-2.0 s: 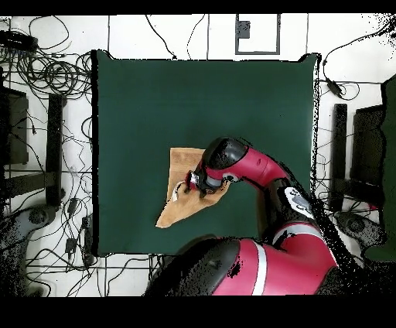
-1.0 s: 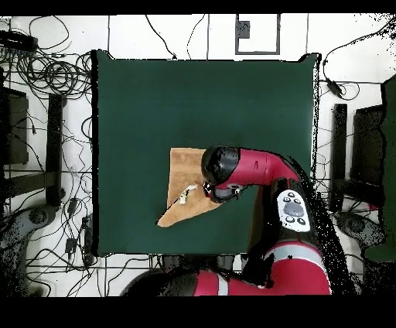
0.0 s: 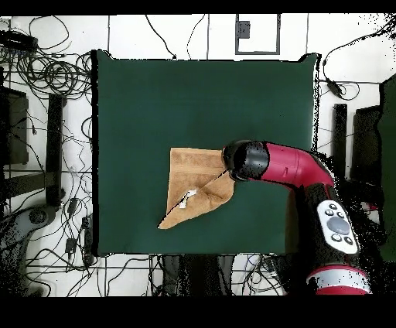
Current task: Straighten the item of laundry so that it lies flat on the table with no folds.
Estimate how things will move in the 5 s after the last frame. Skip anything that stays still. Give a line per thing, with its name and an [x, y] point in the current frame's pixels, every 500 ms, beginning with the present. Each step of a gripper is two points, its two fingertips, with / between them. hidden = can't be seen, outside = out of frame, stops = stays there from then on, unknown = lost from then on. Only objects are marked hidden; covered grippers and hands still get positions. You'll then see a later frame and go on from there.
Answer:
gripper: [234, 154]/[246, 154] [223, 147]/[235, 149] [206, 149]/[218, 150] [193, 170]/[204, 171] [184, 185]/[196, 186] [193, 183]/[204, 182] [210, 155]/[221, 153] [217, 142]/[229, 139] [218, 157]/[230, 157] [207, 183]/[218, 184] [202, 187]/[213, 187]

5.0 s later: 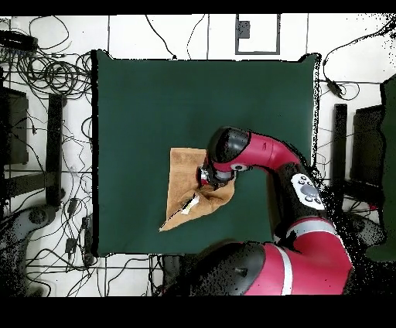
gripper: [200, 188]/[212, 189] [216, 160]/[228, 158] [218, 131]/[230, 128] [226, 151]/[238, 150] [214, 170]/[225, 171] [204, 175]/[215, 176] [200, 181]/[211, 182] [197, 203]/[207, 206] [207, 216]/[217, 219] [221, 204]/[232, 205] [223, 163]/[235, 161]

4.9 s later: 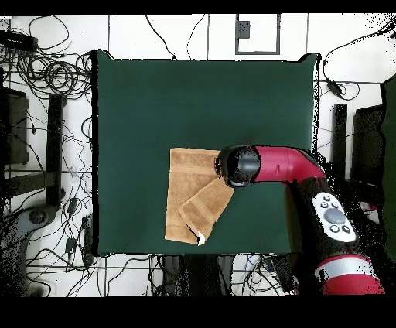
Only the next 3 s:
tan towel: [200, 189] [200, 189] [200, 189] [201, 189] [201, 190] [208, 189] [214, 191]
gripper: [223, 163]/[235, 161] [216, 150]/[228, 148] [217, 149]/[229, 148] [207, 182]/[218, 183] [212, 201]/[223, 203] [228, 188]/[239, 186] [243, 157]/[255, 154]

